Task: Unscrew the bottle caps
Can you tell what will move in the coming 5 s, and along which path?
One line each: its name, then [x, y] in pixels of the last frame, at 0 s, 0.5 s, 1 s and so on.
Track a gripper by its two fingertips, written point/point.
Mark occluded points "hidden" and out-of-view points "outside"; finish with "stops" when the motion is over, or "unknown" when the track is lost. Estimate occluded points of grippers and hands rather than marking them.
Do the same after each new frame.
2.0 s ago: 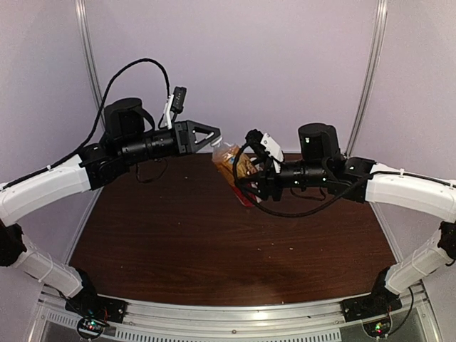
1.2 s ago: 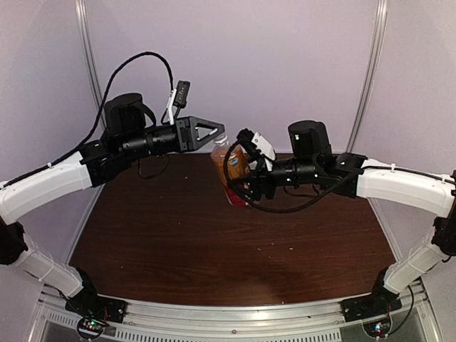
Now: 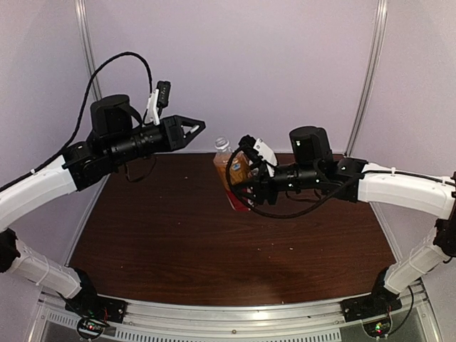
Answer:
amber tea bottle with red label: [234, 175] [240, 173] [245, 176] [247, 180] [247, 180] [248, 181] [246, 183] [241, 187] [234, 192] [232, 194] [230, 195]
small flat white cap: [199, 127] hidden hidden hidden hidden hidden [181, 232] stops
robot's left gripper: [198, 127]/[204, 125] [179, 188]/[186, 189] [175, 225]/[182, 226] [178, 229]/[185, 231] [179, 227]/[186, 229] [171, 225]/[189, 229] [169, 189]/[190, 194] [174, 150]/[186, 166] [196, 154]/[200, 172] [221, 156]/[222, 168] [227, 161]/[227, 166]
robot's right gripper: [232, 189]/[238, 177] [240, 181]/[246, 169] [243, 189]/[249, 178] [245, 193]/[251, 182] [246, 194]/[251, 183] [246, 194]/[252, 183] [246, 194]/[252, 184] [240, 201]/[244, 190] [233, 208]/[234, 197] [229, 211]/[230, 199] [229, 212]/[229, 201]

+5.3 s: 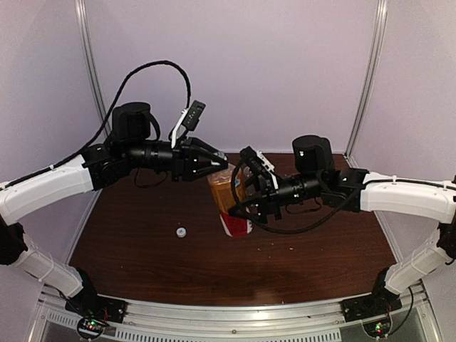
amber tea bottle with red label: [229, 196] [205, 189] [184, 189] [182, 190] [186, 190] stops
clear empty plastic bottle: [252, 185] [252, 185] [252, 185] [252, 185] [252, 185] [252, 185] [251, 185] [250, 185] [246, 183] [229, 184] [217, 189]
tall white cap: hidden [254, 163] [254, 163] [254, 163] [254, 163] hidden hidden hidden [254, 158] [245, 151] [233, 151]
robot's left gripper: [227, 160]/[227, 165] [205, 159]/[209, 164] [174, 161]/[183, 164] [176, 169]/[185, 171] [179, 168]/[188, 170] [170, 168]/[194, 173] [158, 151]/[185, 154] [153, 151]/[180, 154] [169, 147]/[190, 155] [191, 157]/[198, 173] [214, 172]/[216, 192]
robot's right gripper: [229, 212]/[230, 198] [233, 210]/[244, 188] [241, 192]/[262, 175] [248, 182]/[273, 168] [253, 170]/[280, 159] [245, 165]/[271, 155] [248, 167]/[265, 161] [247, 165]/[258, 162] [248, 164]/[255, 162] [245, 144]/[248, 143] [230, 155]/[233, 154]

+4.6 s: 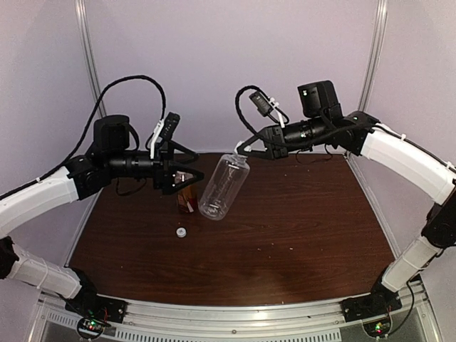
clear empty plastic bottle: [224, 184] [216, 189] [216, 189] [217, 187] [218, 184] [219, 180] [219, 180] [220, 180] [220, 183] [217, 189] [218, 181]
tall white cap: [242, 149] [232, 152] [232, 151] [232, 149] [229, 145] [228, 140] [228, 140] [228, 140] [228, 141] [227, 145] [227, 139]
robot's left gripper: [199, 158]/[203, 176] [218, 178]/[219, 197] [223, 184]/[223, 198] [224, 183]/[225, 194] [224, 177]/[227, 187] [225, 175]/[229, 184] [225, 175]/[229, 183] [225, 175]/[229, 183] [228, 177]/[228, 186] [227, 187]/[220, 198] [224, 175]/[225, 186]
robot's right gripper: [239, 151]/[241, 150] [230, 154]/[232, 152] [228, 155]/[230, 154] [224, 155]/[233, 151] [224, 134]/[236, 135] [224, 135]/[232, 136] [223, 135]/[229, 137] [223, 135]/[227, 136] [222, 137]/[224, 135] [225, 145]/[221, 141] [227, 134]/[232, 130]

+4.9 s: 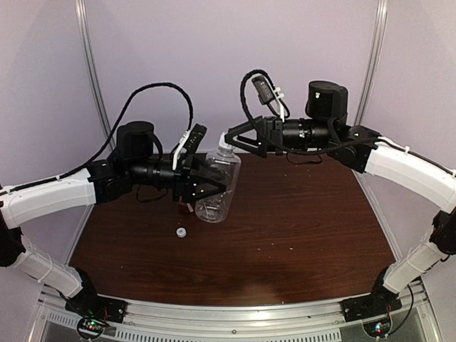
clear empty plastic bottle: [218, 182] [216, 173] [217, 169] [219, 171] [220, 176] [220, 184] [219, 181] [219, 173] [219, 173] [219, 172] [217, 184]
tall white cap: [227, 140] [224, 133] [224, 129] [228, 132] [229, 135] [228, 138] [227, 137] [228, 132] [228, 132] [227, 132] [225, 140]
robot's left gripper: [225, 177]/[225, 188] [219, 167]/[225, 177] [220, 163]/[227, 172] [222, 166]/[229, 176] [225, 171]/[230, 181] [230, 182]/[223, 195] [226, 176]/[226, 189] [223, 167]/[228, 178] [222, 167]/[228, 177] [221, 166]/[228, 177] [226, 179]/[224, 192]
robot's right gripper: [225, 139]/[229, 134] [228, 127]/[244, 128] [223, 128]/[237, 129] [223, 132]/[230, 132] [225, 137]/[230, 136] [229, 144]/[225, 139] [228, 136]/[228, 129] [222, 120]/[238, 122] [219, 134]/[230, 134] [219, 135]/[226, 134] [221, 146]/[220, 141]

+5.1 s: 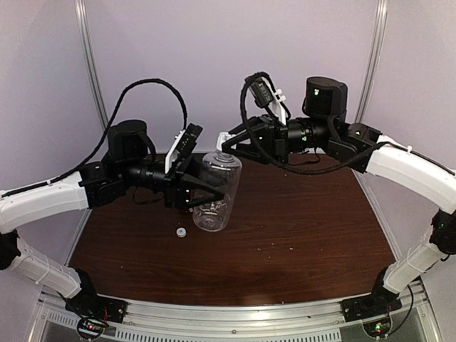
clear empty plastic bottle: [217, 187] [217, 183] [217, 179] [217, 175] [218, 176] [219, 178] [221, 185] [222, 188] [226, 179] [224, 174] [224, 178]
robot's left gripper: [226, 182]/[222, 195] [226, 187]/[220, 202] [222, 176]/[228, 187] [219, 170]/[227, 180] [219, 170]/[227, 180] [222, 172]/[228, 183] [230, 181]/[226, 197] [231, 181]/[228, 198] [230, 172]/[233, 186] [227, 167]/[233, 179] [226, 166]/[233, 178]
robot's right gripper: [222, 149]/[220, 143] [224, 158]/[217, 148] [223, 131]/[235, 127] [222, 134]/[240, 134] [221, 139]/[231, 138] [221, 141]/[227, 139] [224, 151]/[222, 144] [224, 154]/[221, 141] [219, 131]/[236, 124] [220, 133]/[236, 129] [222, 134]/[231, 132]

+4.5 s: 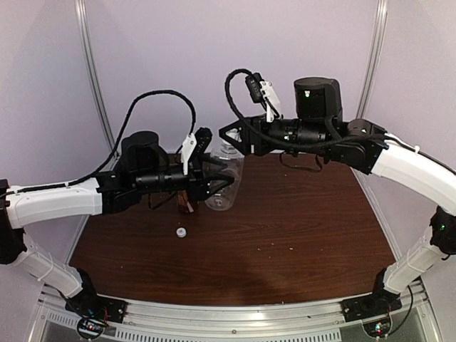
clear empty plastic bottle: [224, 174] [224, 179] [223, 183] [223, 190] [226, 188] [228, 180] [227, 176] [225, 176] [224, 178] [223, 192] [222, 192]
tall white cap: [231, 137] [229, 140] [227, 144] [228, 149] [232, 149] [235, 143] [234, 139] [233, 138] [231, 140] [230, 151] [229, 150]
robot's left gripper: [227, 167]/[233, 179] [226, 166]/[233, 178] [228, 172]/[231, 186] [233, 188]/[228, 204] [233, 182]/[232, 198] [232, 173]/[236, 186] [229, 169]/[235, 182] [228, 168]/[234, 180] [228, 170]/[232, 183] [231, 188]/[226, 204] [231, 188]/[226, 204]
robot's right gripper: [220, 133]/[235, 129] [222, 134]/[230, 132] [220, 139]/[225, 134] [229, 151]/[224, 145] [228, 141]/[229, 129] [223, 128]/[243, 121] [224, 134]/[241, 130] [225, 135]/[234, 133] [224, 137]/[229, 133] [228, 153]/[224, 145] [230, 155]/[225, 145]

